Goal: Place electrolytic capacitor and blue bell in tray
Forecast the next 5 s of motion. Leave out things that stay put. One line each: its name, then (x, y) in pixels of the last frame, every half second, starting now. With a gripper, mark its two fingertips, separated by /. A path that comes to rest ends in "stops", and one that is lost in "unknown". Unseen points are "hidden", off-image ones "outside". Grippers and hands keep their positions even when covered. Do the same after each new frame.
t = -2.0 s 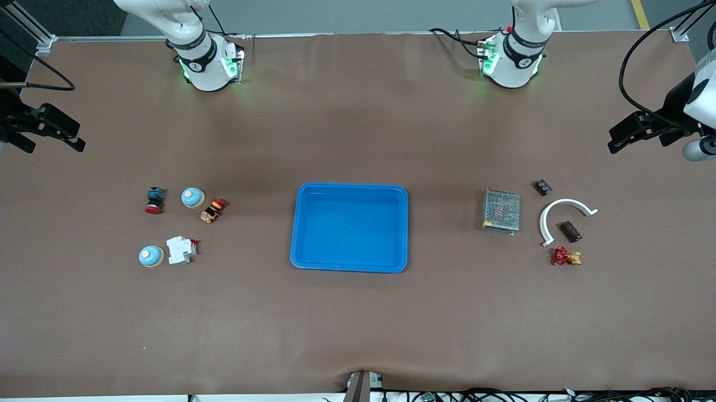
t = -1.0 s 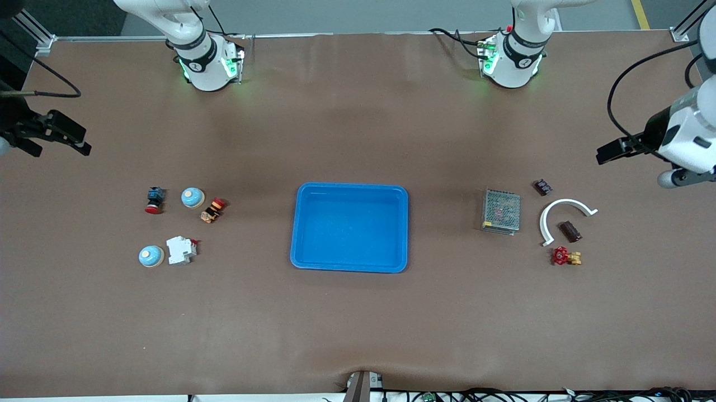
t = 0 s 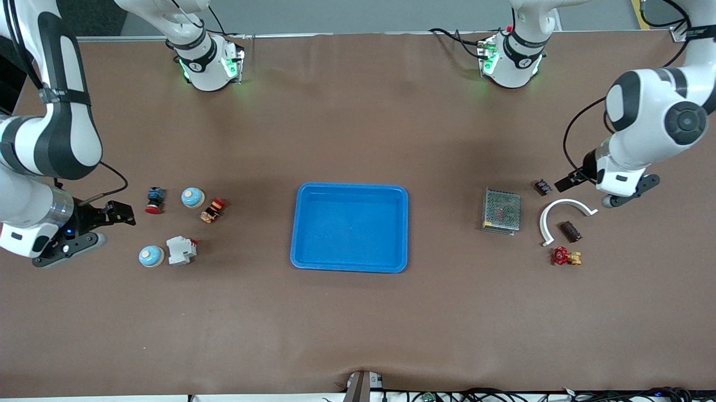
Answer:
light blue bell: (151, 256) (151, 256) (151, 256) (151, 256) (151, 256) (151, 256) (151, 256) (151, 256) (140, 254) (168, 243) (224, 226)
short black electrolytic capacitor: (543, 186) (543, 186) (543, 186) (543, 186) (545, 189) (550, 195) (549, 198) (507, 192) (462, 185) (429, 191) (402, 205)
robot's left gripper: (558, 188)/(584, 172) (547, 193)/(570, 178) (539, 199)/(560, 185) (537, 197)/(549, 188) (541, 198)/(549, 193) (547, 204)/(555, 199) (549, 207)/(558, 202) (508, 203)/(517, 198) (466, 191)/(475, 185) (419, 203)/(428, 195) (387, 216)/(395, 209)
robot's right gripper: (98, 238)/(132, 222) (111, 247)/(138, 224) (126, 258)/(149, 234) (133, 264)/(153, 240) (137, 266)/(157, 242) (141, 267)/(161, 243) (143, 268)/(162, 244) (146, 266)/(159, 249) (140, 266)/(153, 248) (135, 256)/(155, 239) (206, 226)/(231, 217)

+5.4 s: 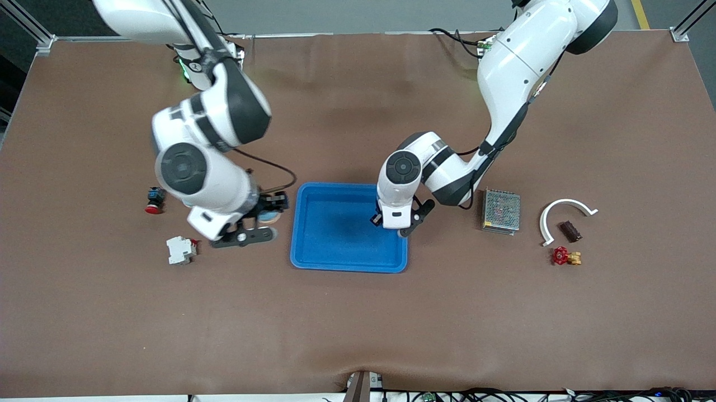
light blue bell: (268, 212) (293, 206) (318, 199) (324, 202) (323, 207) stops
robot's left gripper: (382, 219)/(389, 211) (381, 223)/(392, 211) (406, 245)/(424, 221) (469, 252)/(492, 227) (522, 249)/(548, 227) (558, 244)/(585, 224) (568, 239)/(594, 224) (569, 235)/(591, 222) (565, 235)/(583, 225) (562, 236)/(576, 228) (567, 237)/(575, 233)
robot's right gripper: (257, 212)/(282, 208) (301, 203)/(323, 201) (314, 197)/(334, 196) (314, 199)/(334, 198) (313, 209)/(332, 207) (313, 210)/(333, 209) (310, 209)/(338, 207) (271, 194)/(304, 190) (190, 199)/(224, 186) (125, 214)/(158, 196) (119, 222)/(151, 204)

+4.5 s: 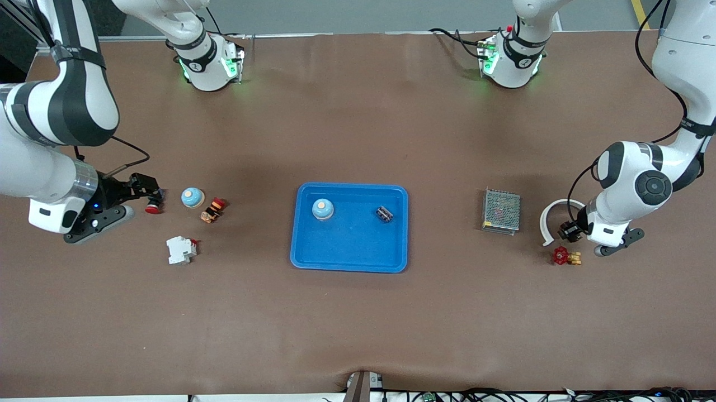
dark brown electrolytic capacitor: (571, 231) (572, 233) (566, 231) (542, 242) (503, 253) (453, 252) (405, 247) (391, 247) (382, 248) stops
robot's left gripper: (562, 236)/(576, 228) (567, 237)/(575, 233) (562, 233)/(571, 229) (537, 246)/(544, 240) (499, 257)/(506, 250) (450, 255)/(457, 248) (400, 250)/(404, 242) (379, 250)/(382, 242) (378, 253)/(383, 241) (389, 266)/(400, 239) (429, 268)/(447, 240)
robot's right gripper: (126, 213)/(159, 196) (119, 222)/(152, 203) (121, 226)/(153, 207) (125, 237)/(155, 217) (145, 232)/(171, 212) (160, 222)/(184, 203) (168, 215)/(191, 196) (178, 208)/(199, 190) (180, 207)/(201, 189) stops

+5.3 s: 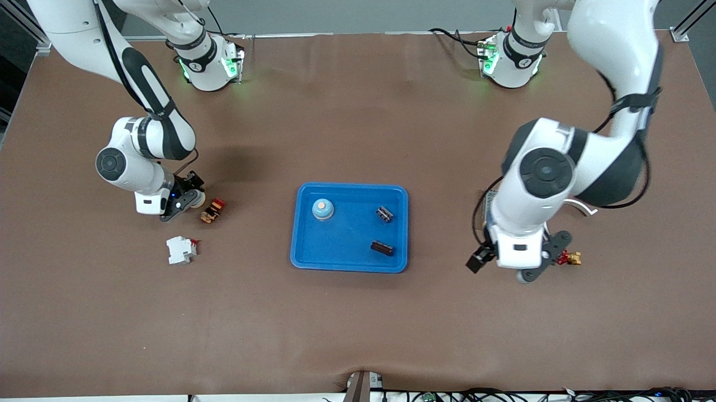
light blue bell: (192, 198) (186, 197) (185, 198) (207, 208) (230, 217) (252, 227) (271, 233) (291, 239) (309, 243) (318, 239) (322, 237)
robot's left gripper: (474, 266)/(499, 240) (540, 245)/(576, 225) (593, 208)/(638, 196) (608, 170)/(658, 162) (617, 143)/(668, 136) stops
robot's right gripper: (185, 202)/(201, 190) (185, 203)/(200, 190) (167, 202)/(183, 188) (149, 202)/(171, 189) (210, 205)/(234, 198) (243, 228)/(267, 224) (283, 231)/(306, 229) (289, 241)/(310, 239) (300, 243)/(320, 241) (307, 240)/(327, 237) (308, 238)/(335, 234)

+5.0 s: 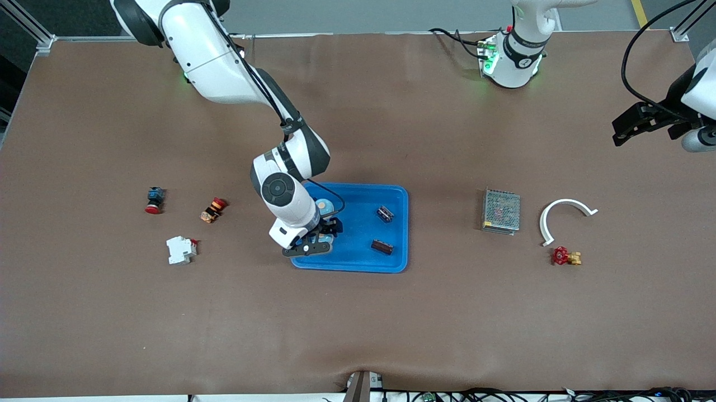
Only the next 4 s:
robot's right gripper: (308, 238)/(334, 234) (300, 233)/(330, 228) (271, 204)/(306, 197) (211, 168)/(251, 160) (111, 140)/(155, 134) (36, 148)/(83, 144) (36, 154)/(83, 149) (45, 141)/(90, 137) (45, 139)/(91, 135)

